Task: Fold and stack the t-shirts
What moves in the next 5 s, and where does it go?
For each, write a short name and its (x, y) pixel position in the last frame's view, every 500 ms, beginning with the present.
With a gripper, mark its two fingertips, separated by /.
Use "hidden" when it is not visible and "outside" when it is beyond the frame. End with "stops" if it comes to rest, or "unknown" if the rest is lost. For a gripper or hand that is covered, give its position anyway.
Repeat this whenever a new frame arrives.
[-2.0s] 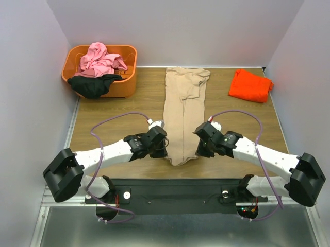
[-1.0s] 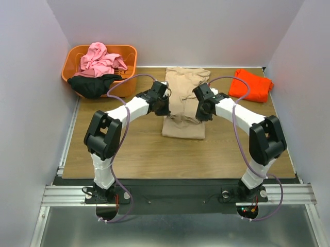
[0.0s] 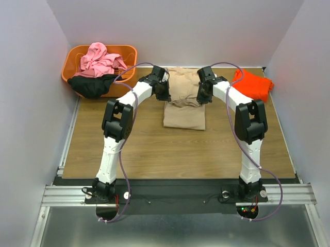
beige t-shirt: (186, 98) (186, 98) (186, 98) (186, 98) (186, 98) (186, 98) (186, 98) (186, 98) (187, 107) (184, 122) (181, 126)
robot's left gripper: (171, 100)/(171, 100) (157, 97)/(169, 95) (159, 113)/(171, 112) (158, 114)/(169, 113) (160, 124)/(170, 123) (159, 124)/(168, 124) (163, 126)/(170, 126) (167, 126)/(167, 126) (167, 132)/(167, 132) (168, 149)/(168, 149) (169, 153)/(169, 153)
robot's right gripper: (201, 103)/(202, 103) (196, 93)/(207, 96) (195, 107)/(205, 110) (199, 122)/(208, 124) (200, 129)/(206, 131) (201, 129)/(204, 130) (201, 128)/(204, 129) (203, 128)/(203, 128) (206, 135)/(206, 135) (206, 149)/(206, 149) (211, 145)/(211, 145)

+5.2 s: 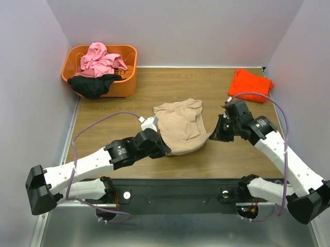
beige t-shirt: (181, 127) (183, 124) (184, 122) (184, 121) (184, 118) (182, 113) (181, 108) stops
robot's left gripper: (169, 149)/(169, 149) (164, 131)/(164, 131) (164, 122)/(164, 122) (164, 118)/(164, 118) (163, 113)/(163, 113) (162, 108)/(162, 108) (154, 78)/(168, 73) (155, 110)/(169, 107) (155, 107)/(169, 104) (156, 111)/(169, 108) (161, 111)/(172, 108)
robot's right gripper: (211, 137)/(211, 137) (208, 121)/(208, 121) (205, 111)/(205, 111) (204, 105)/(204, 105) (201, 100)/(201, 100) (198, 96)/(198, 96) (200, 81)/(211, 84) (208, 99)/(219, 103) (198, 102)/(207, 106) (195, 105)/(204, 109) (181, 109)/(189, 111)

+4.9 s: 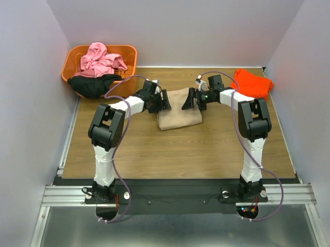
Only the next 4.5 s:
beige t-shirt: (179, 109) (179, 109) (178, 109) (194, 97) (222, 76) (244, 65) (247, 72) (248, 76) (250, 80) (251, 82)
robot's left gripper: (160, 111)/(172, 108) (163, 111)/(173, 108) (165, 111)/(175, 108) (156, 106)/(169, 102) (152, 118)/(164, 113) (150, 121)/(162, 116) (148, 122)/(161, 117) (145, 116)/(159, 111) (141, 111)/(155, 107) (135, 109)/(150, 105)
robot's right gripper: (182, 109)/(190, 111) (179, 108)/(186, 110) (181, 111)/(181, 111) (198, 96)/(199, 97) (223, 66)/(224, 66) (248, 59)/(249, 60) (251, 64)/(252, 64) (249, 76)/(264, 80) (262, 65)/(280, 70) (223, 88)/(238, 91)

